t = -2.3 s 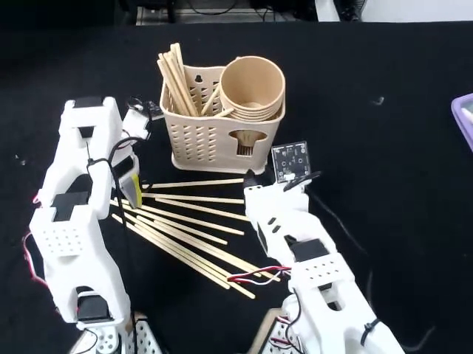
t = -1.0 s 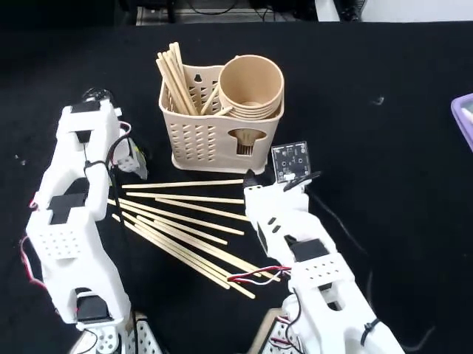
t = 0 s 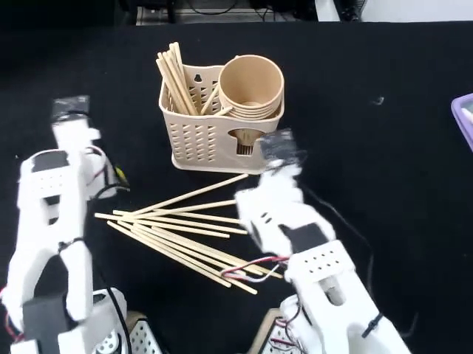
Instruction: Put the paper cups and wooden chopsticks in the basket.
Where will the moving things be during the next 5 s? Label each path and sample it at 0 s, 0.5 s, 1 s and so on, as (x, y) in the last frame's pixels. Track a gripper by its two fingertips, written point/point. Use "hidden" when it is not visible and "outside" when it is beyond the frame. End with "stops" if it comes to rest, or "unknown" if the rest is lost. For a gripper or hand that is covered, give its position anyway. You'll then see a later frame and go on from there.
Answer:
wooden chopstick: (199, 249) (198, 250) (197, 250) (191, 241) (192, 238) (193, 242) (193, 244) (192, 246) (192, 248) (189, 249) (187, 252)
wooden chopstick: (182, 248) (180, 252) (177, 256) (178, 243) (187, 241) (193, 247) (196, 250) (197, 253) (199, 255) (202, 263) (208, 269)
wooden chopstick: (194, 261) (193, 264) (193, 267) (202, 267) (212, 269) (214, 264) (213, 266) (212, 270) (210, 272) (207, 277) (212, 285)
wooden chopstick: (169, 254) (167, 255) (165, 257) (191, 259) (211, 265) (216, 265) (215, 265) (212, 266) (208, 267) (199, 267) (200, 266)
left gripper: (122, 189)/(129, 187) (103, 193)/(109, 190) (83, 197)/(90, 193) (72, 199)/(78, 195) stops
right gripper: (242, 187)/(256, 182) (217, 216)/(230, 206) (191, 244)/(203, 230) (186, 253)/(195, 242) (193, 251)/(200, 242) (191, 250)/(197, 242) (189, 253)/(196, 243) (187, 257)/(196, 244) (185, 261)/(194, 246) stops

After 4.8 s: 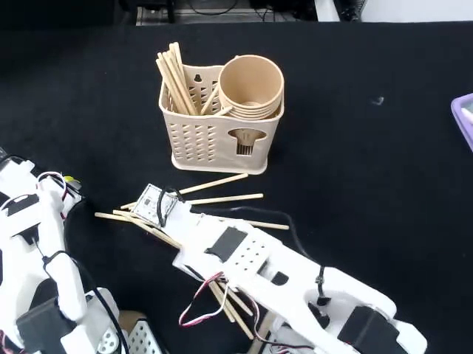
wooden chopstick: (187, 251) (187, 253) (187, 253) (187, 254) (187, 254) (187, 254) (185, 254) (183, 253) (183, 252) (183, 252) (185, 218)
wooden chopstick: (203, 270) (214, 268) (216, 268) (216, 268) (216, 268) (215, 268) (214, 269) (213, 269) (212, 270) (210, 272) (214, 265)
wooden chopstick: (208, 286) (218, 282) (221, 283) (226, 280) (227, 281) (220, 287) (212, 282) (213, 270) (215, 266) (214, 269) (210, 237)
wooden chopstick: (196, 269) (206, 261) (206, 268) (204, 274) stops
right gripper: (186, 260)/(193, 249) (188, 260)/(194, 250) (186, 262)/(194, 251) (193, 257)/(204, 240) (202, 257)/(212, 243) (194, 260)/(206, 242) (187, 267)/(200, 246) (188, 265)/(199, 248) (188, 262)/(197, 250) (188, 261)/(194, 252) (192, 229)/(198, 222)

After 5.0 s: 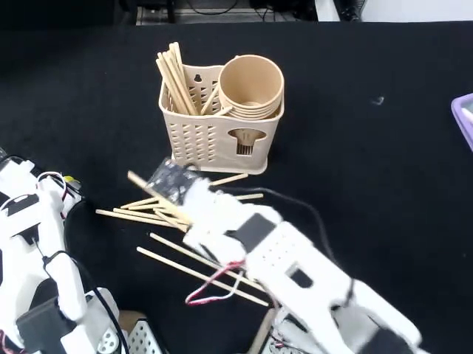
wooden chopstick: (185, 218) (192, 127) (183, 48) (182, 75) (181, 102) (181, 108) stops
wooden chopstick: (214, 265) (214, 265) (214, 265) (214, 265) (214, 265) (214, 265) (214, 265) (212, 270) (207, 261) (211, 80) (191, 52)
wooden chopstick: (210, 237) (205, 146) (186, 60) (185, 79) (184, 97) stops
wooden chopstick: (202, 277) (202, 277) (202, 277) (202, 277) (202, 277) (202, 277) (202, 277) (203, 272) (198, 259) (208, 74) (189, 47)
right gripper: (192, 229)/(198, 222) (188, 133)/(196, 125) (166, 7)/(183, 3) (178, 40)/(197, 34) (191, 73)/(212, 65) (179, 213)/(198, 194) (182, 272)/(196, 247) (188, 269)/(194, 260) (185, 257)/(191, 250) (205, 84)/(217, 80) (184, 44)/(201, 36)

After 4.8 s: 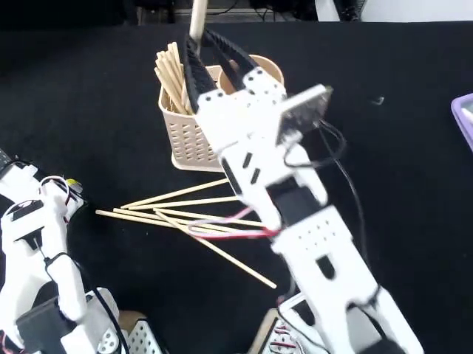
wooden chopstick: (180, 222) (180, 222) (180, 222) (180, 222) (180, 222) (177, 225) (172, 220) (176, 157) (179, 94) (188, 71) (196, 93)
wooden chopstick: (163, 223) (163, 223) (163, 223) (163, 223) (163, 223) (165, 223) (160, 217) (166, 154) (172, 92) (183, 69) (189, 103)
wooden chopstick: (215, 249) (215, 249) (215, 249) (215, 249) (215, 249) (211, 240) stops
wooden chopstick: (194, 48) (187, 59) (190, 100) stops
wooden chopstick: (192, 43) (186, 54) (186, 97) stops
right gripper: (189, 35)/(204, 30) (176, 57)/(197, 44) (157, 153)/(180, 142) (167, 194)/(186, 174) (177, 235)/(192, 206) (181, 236)/(188, 226) (177, 231)/(184, 223) (175, 161)/(183, 155) (172, 91)/(183, 86) (173, 56)/(187, 49) (174, 116)/(194, 102)

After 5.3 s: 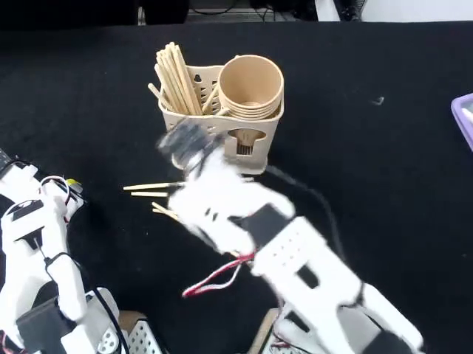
wooden chopstick: (188, 184) (188, 184) (188, 184) (188, 184) (188, 184) (188, 184) (188, 184) (188, 184) (191, 193) (196, 208) (198, 210)
wooden chopstick: (198, 195) (198, 195) (198, 195) (198, 195) (198, 195) (198, 195) (198, 195) (198, 195) (199, 200) (203, 212) (205, 214)
wooden chopstick: (220, 218) (217, 232) (214, 245) (202, 153) (188, 46) (188, 94) stops
wooden chopstick: (211, 240) (214, 244) (216, 249) (201, 155) (185, 47) (186, 96) stops
left gripper: (74, 203)/(81, 198) (74, 203)/(81, 198) (74, 203)/(81, 198) (74, 203)/(81, 198) (74, 203)/(81, 198) (74, 203)/(81, 198) (71, 203)/(78, 199) (60, 205)/(67, 201) stops
right gripper: (171, 192)/(193, 173) (181, 218)/(195, 204) (191, 243)/(197, 235) (184, 143)/(193, 136) (179, 25)/(193, 21) (182, 62)/(207, 46) (160, 179)/(181, 159) (158, 204)/(172, 179) (165, 205)/(172, 190) (171, 211)/(174, 202) (171, 211)/(175, 203)

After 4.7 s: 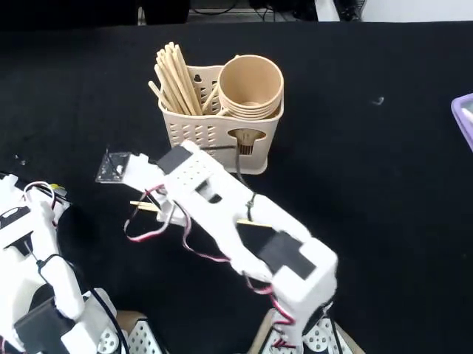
wooden chopstick: (197, 213) (198, 208) (198, 173) (198, 117) (197, 61) (196, 55) (196, 85) (196, 92) stops
wooden chopstick: (205, 217) (205, 213) (203, 177) (199, 120) (194, 63) (192, 56) (183, 101) (180, 112) stops
left gripper: (60, 205)/(67, 201) (60, 205)/(67, 201) (60, 205)/(67, 201) (60, 205)/(67, 201) (60, 205)/(67, 201) (60, 205)/(67, 201) (62, 209)/(69, 204) (75, 205)/(82, 201) (89, 199)/(97, 195) (104, 193)/(112, 190) (108, 237)/(115, 237)
right gripper: (173, 215)/(177, 206) (170, 209)/(174, 201) (174, 167)/(180, 160) (181, 102)/(192, 95) (189, 37)/(204, 31) (186, 37)/(203, 31) (233, 104)/(247, 98) (258, 154)/(270, 150) (276, 196)/(285, 194) (293, 239)/(301, 238) (292, 240)/(300, 240)

